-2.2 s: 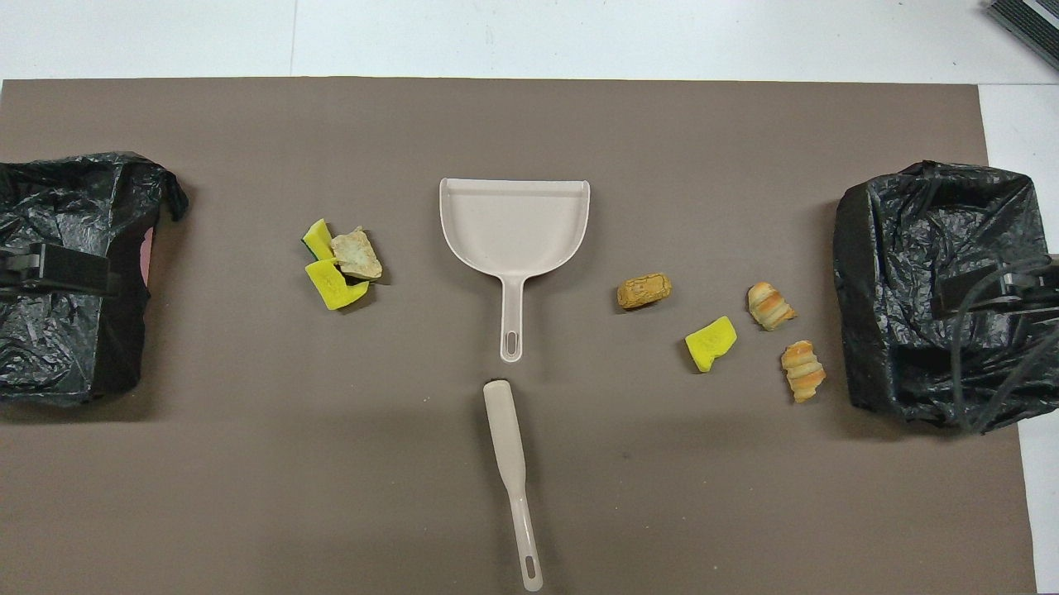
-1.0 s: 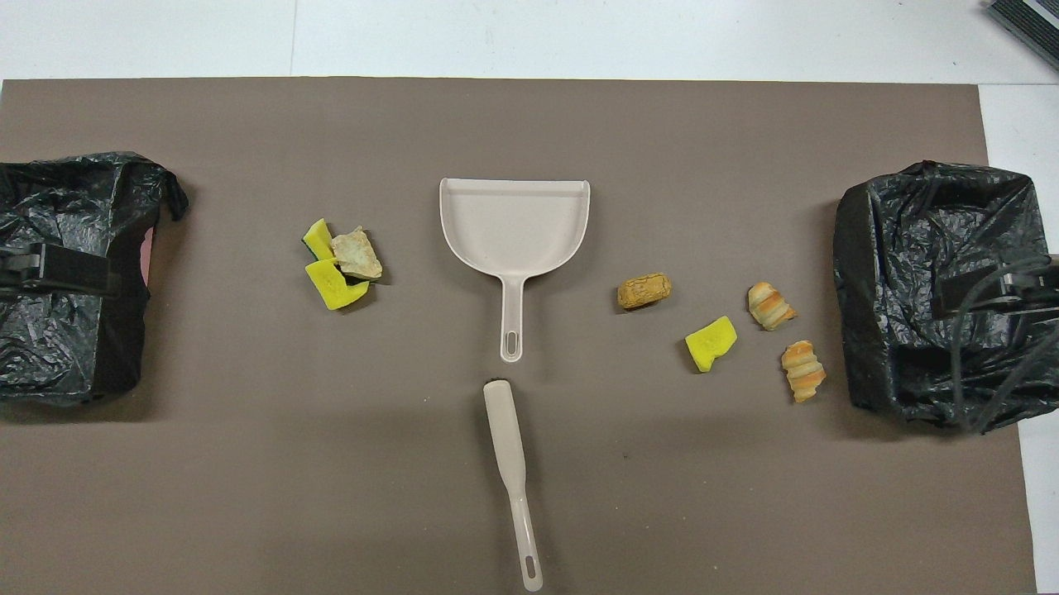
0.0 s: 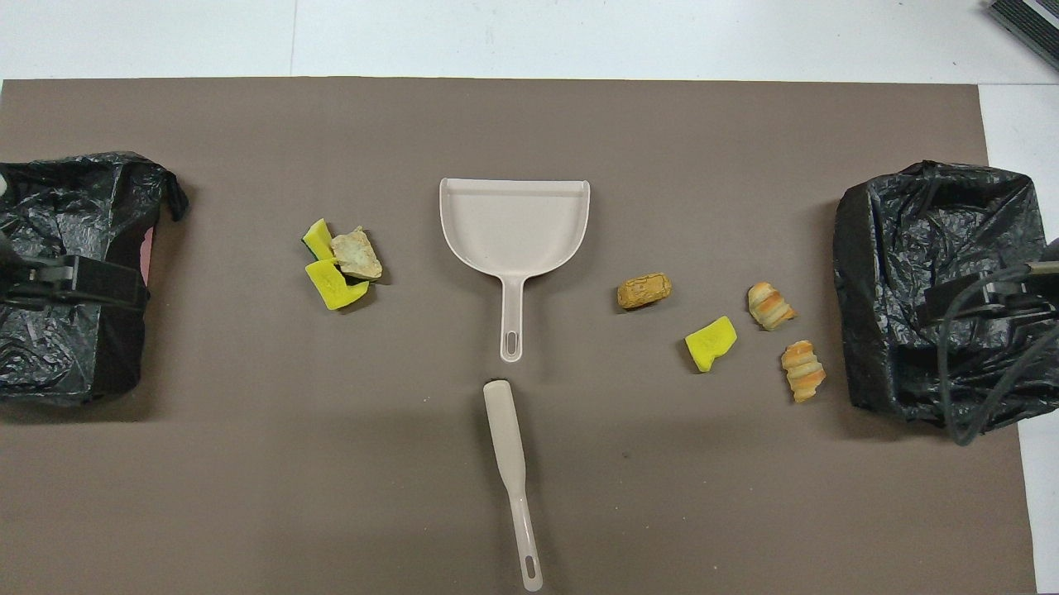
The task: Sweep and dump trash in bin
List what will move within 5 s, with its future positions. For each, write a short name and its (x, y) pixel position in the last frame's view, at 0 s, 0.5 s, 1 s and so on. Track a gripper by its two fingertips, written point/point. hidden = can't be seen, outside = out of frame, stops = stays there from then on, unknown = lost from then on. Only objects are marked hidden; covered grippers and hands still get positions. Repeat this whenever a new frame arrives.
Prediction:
beige dustpan: (515, 245) (515, 245) (515, 245) (515, 245) (515, 245) (515, 245) (515, 243) (521, 235) (533, 236) (546, 238) (549, 295)
beige hand brush: (511, 476) (511, 476) (511, 476) (511, 476) (511, 476) (511, 476) (505, 472) (458, 445) (358, 381) (258, 317) (255, 258)
robot's left gripper: (218, 339)/(129, 337) (394, 399)/(315, 397) (515, 454)/(446, 453) (543, 500)/(480, 499) (539, 526)/(485, 524) (536, 522)/(495, 521) (520, 512)/(502, 512) (459, 497)/(441, 498) (331, 429)/(310, 430) (223, 310)/(202, 310) (261, 304)/(243, 303)
robot's right gripper: (1004, 311)/(916, 313) (919, 294)/(837, 296) (754, 284)/(682, 282) (642, 280)/(576, 274) (551, 294)/(493, 287) (529, 301)/(496, 298) (519, 315)/(498, 314) (545, 289)/(525, 290) (623, 278)/(602, 287) (626, 301)/(613, 317) (640, 307)/(634, 328)

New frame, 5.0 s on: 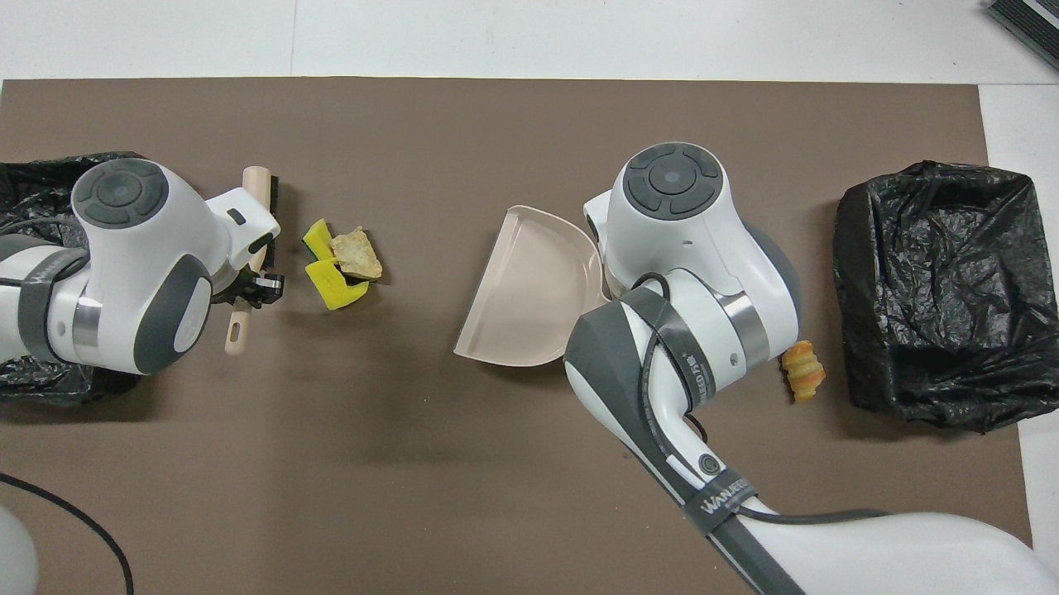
beige dustpan: (549, 294) (534, 310) (526, 316) (520, 316) (518, 316) (518, 316) (522, 312) (531, 303) (539, 292) (589, 278) (710, 269)
beige hand brush: (250, 255) (309, 282) (339, 295) (415, 326) (429, 338) (397, 346) (400, 376) (414, 391) (377, 382) (405, 406) (453, 446)
small yellow sponge piece: (318, 240) (346, 252) (369, 262) (447, 291) (470, 312) (456, 319) (463, 314) (483, 301) (495, 285) (544, 272) (664, 265)
notched yellow sponge piece: (334, 286) (360, 299) (379, 310) (453, 340) (480, 356) (473, 359) (482, 353) (497, 341) (509, 330) (561, 318) (688, 312)
pale bread chunk: (356, 253) (382, 263) (404, 272) (478, 305) (508, 321) (503, 321) (512, 316) (529, 304) (543, 292) (595, 278) (718, 267)
robot's left gripper: (257, 301)/(239, 300) (321, 328)/(304, 327) (395, 358)/(379, 357) (456, 384)/(439, 384) (417, 382)/(398, 381) (366, 375)/(348, 375) (415, 431)/(398, 428) (429, 426)/(411, 424) (382, 429)/(361, 431) (440, 466)/(420, 468) (480, 494)/(462, 495)
robot's right gripper: (639, 308)/(633, 328) (614, 318)/(610, 338) (602, 316)/(599, 336) (600, 315)/(597, 335) (600, 315)/(597, 335) (600, 315)/(597, 335) (604, 309)/(601, 329) (607, 307)/(604, 327) (631, 288)/(628, 308) (708, 256)/(709, 277) (829, 240)/(833, 262)

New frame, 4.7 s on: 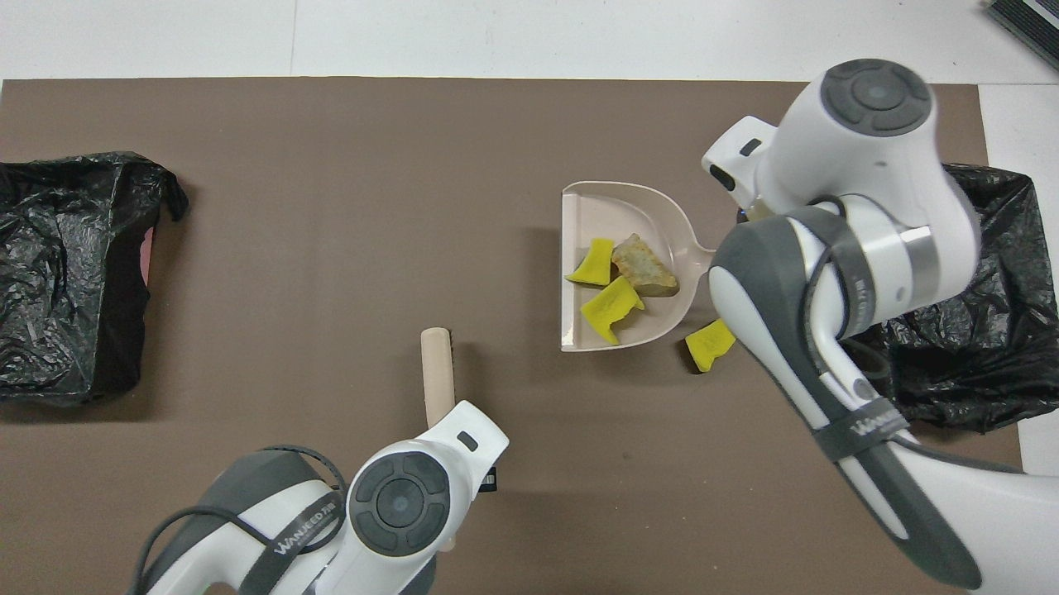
beige dustpan: (637, 266) (769, 271) (907, 279) (1002, 278) (1037, 261) (1042, 241) (1023, 217) (929, 226) (851, 203) (770, 192) (686, 204)
beige hand brush: (442, 431) (462, 458) stops
small yellow sponge piece: (591, 263) (723, 268) (866, 277) (961, 278) (955, 262) (943, 256) (963, 251) hidden hidden hidden (963, 251)
notched yellow sponge piece: (611, 309) (751, 314) (898, 322) (996, 322) (992, 312) (973, 304) (995, 309) (996, 309) hidden hidden (996, 309)
pale bread chunk: (644, 266) (779, 268) (923, 272) (1017, 267) (996, 259) (975, 261) (990, 263) hidden hidden hidden (990, 263)
robot's left gripper: (460, 481)/(442, 482) (474, 501)/(456, 502) (479, 501)/(462, 502) (486, 497)/(452, 500) (441, 413)/(377, 426) (308, 352)/(237, 355) (203, 311)/(118, 313) (149, 297)/(52, 301) (152, 302)/(55, 306) (142, 303)/(43, 307) (131, 297)/(30, 301)
robot's right gripper: (764, 247)/(766, 269) (891, 240)/(897, 262) outside outside outside outside outside outside (956, 239)/(944, 260) (809, 270)/(788, 279) (641, 298)/(619, 299)

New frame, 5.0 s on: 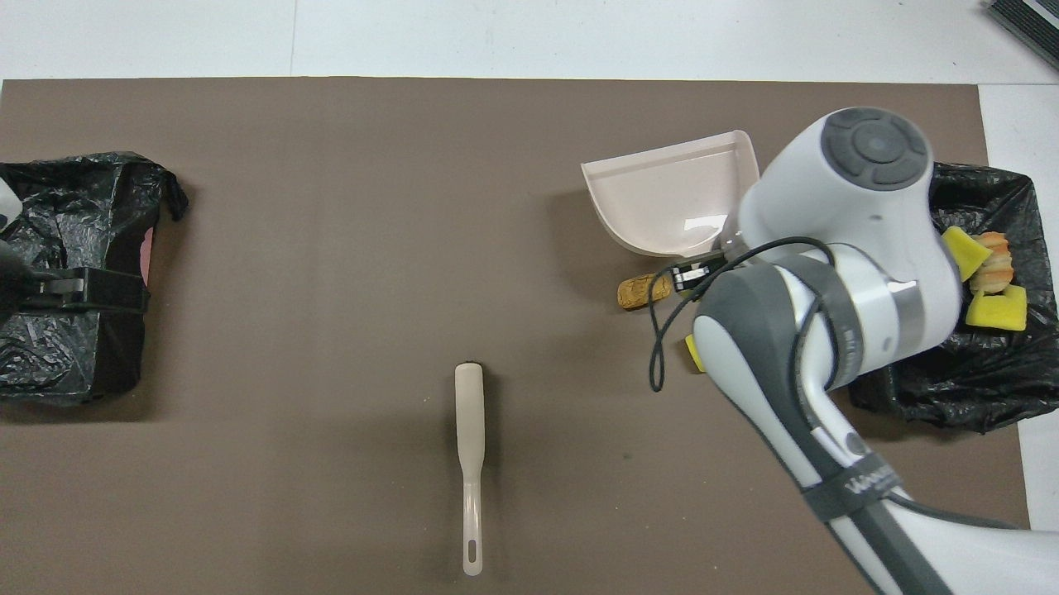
beige dustpan: (682, 205) (524, 219) (511, 218) stops
beige hand brush: (470, 461) (470, 461) (470, 461) (470, 461) hidden (470, 461) (470, 461) (470, 461) (501, 473) (659, 393) hidden
robot's left gripper: (131, 297)/(30, 301) (119, 299)/(18, 305) (110, 298)/(9, 306) (110, 299)/(9, 306) (110, 299)/(9, 306) (123, 303)/(22, 309) (300, 233)/(215, 234) (476, 233)/(410, 235) (502, 245)/(439, 244) (526, 293)/(468, 286) (504, 293)/(482, 291)
robot's right gripper: (633, 299)/(611, 300) (519, 290)/(499, 288) (520, 287)/(475, 281) (522, 324)/(458, 321) (490, 428)/(424, 428) (503, 506)/(441, 507) (496, 523)/(450, 522) (487, 527)/(470, 527) (545, 529)/(527, 527) (683, 446)/(663, 442) (764, 417)/(744, 410)

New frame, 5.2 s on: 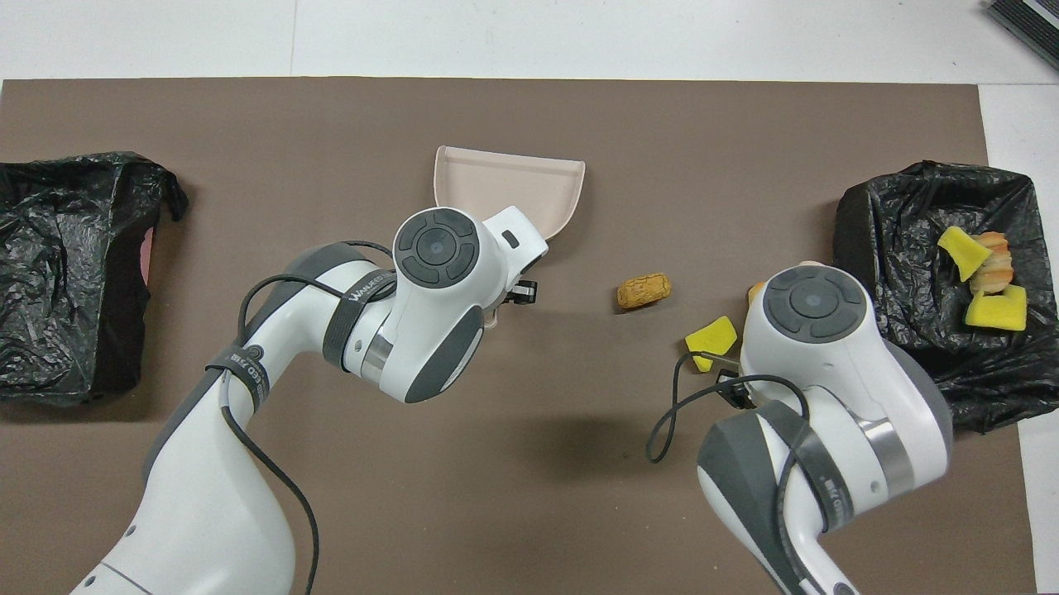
beige dustpan: (505, 213) (493, 195) (475, 216) (469, 249) (471, 288) (475, 314) (482, 313) (487, 310) (487, 306) (487, 302) (489, 297)
beige hand brush: hidden (803, 368) (787, 359) (758, 355) hidden hidden hidden (728, 379) (707, 339) (733, 318) (706, 314)
brown bread roll: (644, 291) (644, 291) (644, 291) (644, 291) (644, 291) (644, 291) (644, 291) (640, 287) (627, 276) (627, 276) (617, 280)
yellow sponge wedge: (710, 342) (710, 342) (710, 342) (708, 343) (696, 347) (688, 350) (688, 350) (680, 349) (652, 345) stops
striped croissant piece: (769, 306) (769, 306) (764, 304) (737, 297) (707, 297) (688, 297) (688, 297) (682, 292) (662, 273) (662, 273) (651, 275)
striped croissant piece: hidden hidden hidden hidden hidden hidden hidden (718, 335) (667, 315) (668, 319) (661, 321)
robot's left gripper: (499, 293)/(479, 290) (450, 276)/(431, 266) (372, 296)/(364, 277) (369, 344)/(363, 325) (373, 353)/(368, 333) (382, 354)/(377, 334) (388, 354)/(382, 335) (388, 354)/(382, 335) (391, 351)/(384, 332) (393, 349)/(385, 331) (402, 350)/(393, 332)
robot's right gripper: (783, 424)/(763, 417) (797, 425)/(778, 418) (754, 412)/(736, 409) (738, 435)/(718, 432) (772, 481)/(752, 475) (810, 491)/(790, 484) (785, 466)/(766, 462) (713, 437)/(695, 436) (728, 408)/(709, 407) (754, 374)/(736, 376) (711, 369)/(695, 372)

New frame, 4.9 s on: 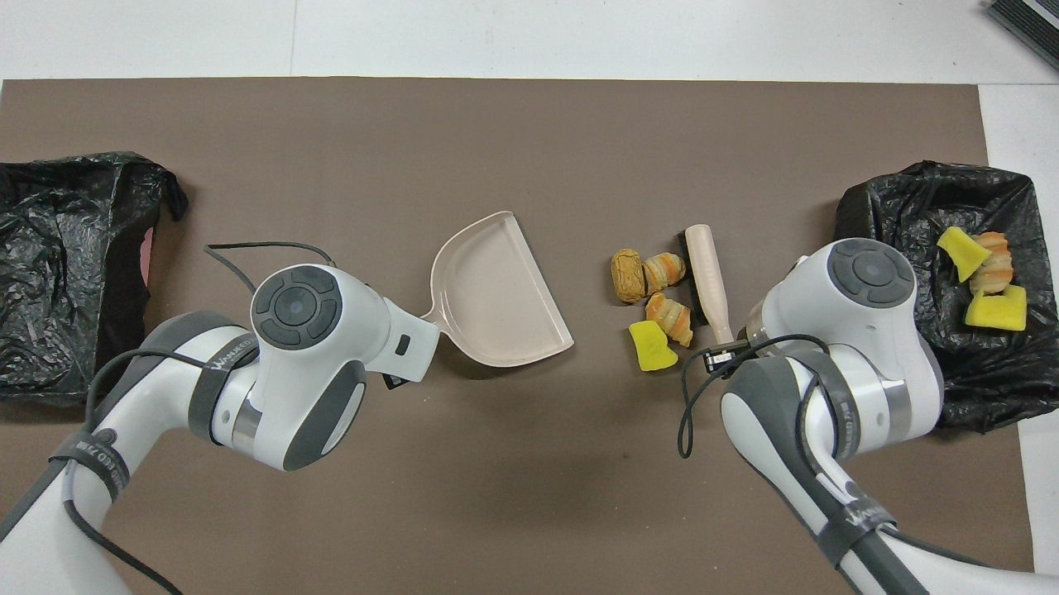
beige dustpan: (488, 297) (491, 297) (488, 302) (483, 321) (485, 327) (485, 332) (485, 332) (485, 332) (482, 328) (467, 318) (417, 314)
beige hand brush: (718, 312) (671, 317) (550, 314) (607, 304) (670, 347) (714, 403) (692, 387) (607, 367) (542, 343) (568, 337) (629, 327)
brown bread roll: (627, 276) (588, 290) (487, 334) (463, 355) (466, 360) (467, 367) (467, 367) (466, 367) (464, 363) (454, 355) (405, 350)
yellow sponge wedge: (652, 345) (636, 361) hidden (630, 370) (632, 370) (632, 370) (632, 370) (571, 369) (534, 360) (551, 354) (574, 357)
striped croissant piece: (662, 273) (619, 282) (523, 325) (501, 349) (503, 355) (503, 362) (503, 362) (503, 363) (503, 366) (494, 356) (447, 347)
striped croissant piece: (668, 319) (640, 328) hidden (597, 340) (597, 340) (597, 340) (597, 340) (559, 337) (499, 329) (489, 316) (437, 306)
robot's left gripper: (400, 350)/(391, 331) (402, 350)/(393, 332) (395, 346)/(388, 327) (380, 350)/(376, 330) (381, 354)/(378, 333) (380, 362)/(377, 342) (380, 362)/(377, 342) (381, 362)/(377, 342) (381, 363)/(376, 344) (360, 365)/(353, 346) (317, 370)/(310, 350)
robot's right gripper: (725, 367)/(709, 371) (648, 372)/(632, 377) (568, 378)/(552, 384) (641, 368)/(624, 372) (701, 411)/(683, 415) (733, 468)/(715, 468) (699, 447)/(682, 447) (616, 427)/(599, 428) (550, 403)/(533, 404) (624, 384)/(607, 385) (644, 390)/(627, 390)

